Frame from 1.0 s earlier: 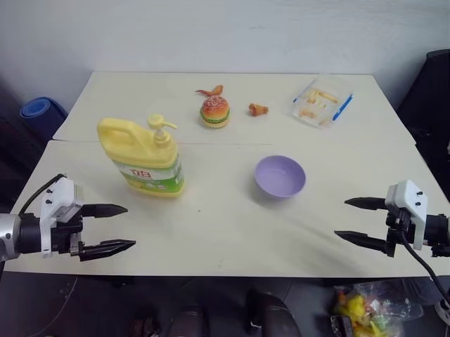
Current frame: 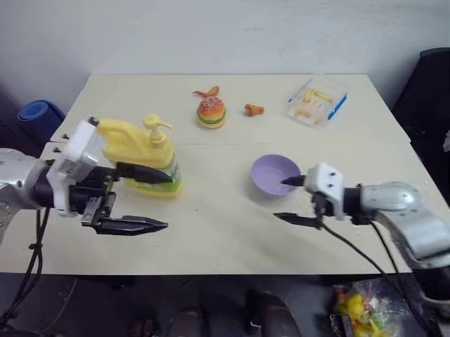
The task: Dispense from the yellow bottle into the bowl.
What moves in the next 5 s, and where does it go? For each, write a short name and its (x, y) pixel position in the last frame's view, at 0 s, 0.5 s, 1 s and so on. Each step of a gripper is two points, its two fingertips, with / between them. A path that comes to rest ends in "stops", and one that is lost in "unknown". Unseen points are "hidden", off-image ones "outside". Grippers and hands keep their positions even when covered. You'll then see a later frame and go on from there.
purple bowl: (276, 176) (275, 173) (277, 171) (260, 160) (217, 143) (188, 139) (183, 138) (178, 141) (174, 141) (171, 143) (171, 146)
yellow pump bottle: (141, 157) (137, 158) (135, 158) (134, 159) (132, 158) (128, 157) (124, 158) (126, 156) (127, 156) (129, 156) (131, 155)
left gripper: (173, 180)/(168, 225) (180, 186)/(173, 231) (178, 185)/(170, 229) (154, 143)/(153, 186) (127, 89)/(132, 119) (138, 101)/(139, 108) (142, 113)/(142, 116) (139, 114)/(140, 117) stops
right gripper: (281, 182)/(273, 214) (271, 179)/(262, 203) (273, 177)/(262, 193) (260, 170)/(250, 183) (224, 157)/(219, 172) (199, 153)/(196, 170) (196, 151)/(193, 168) (194, 154)/(191, 171) (192, 156)/(188, 173) (190, 158)/(187, 175) (190, 161)/(187, 177)

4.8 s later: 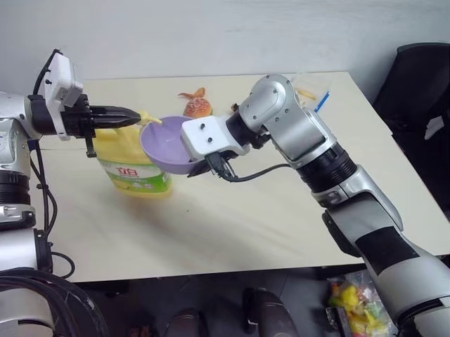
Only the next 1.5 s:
purple bowl: (171, 145) (172, 147) (181, 150) (255, 178)
left gripper: (140, 115)/(141, 119) (135, 112)/(136, 116) (115, 103)/(115, 106) (125, 147)/(121, 178)
right gripper: (190, 160)/(186, 177) (191, 162)/(188, 178) (198, 165)/(194, 181) (258, 192)/(252, 204)

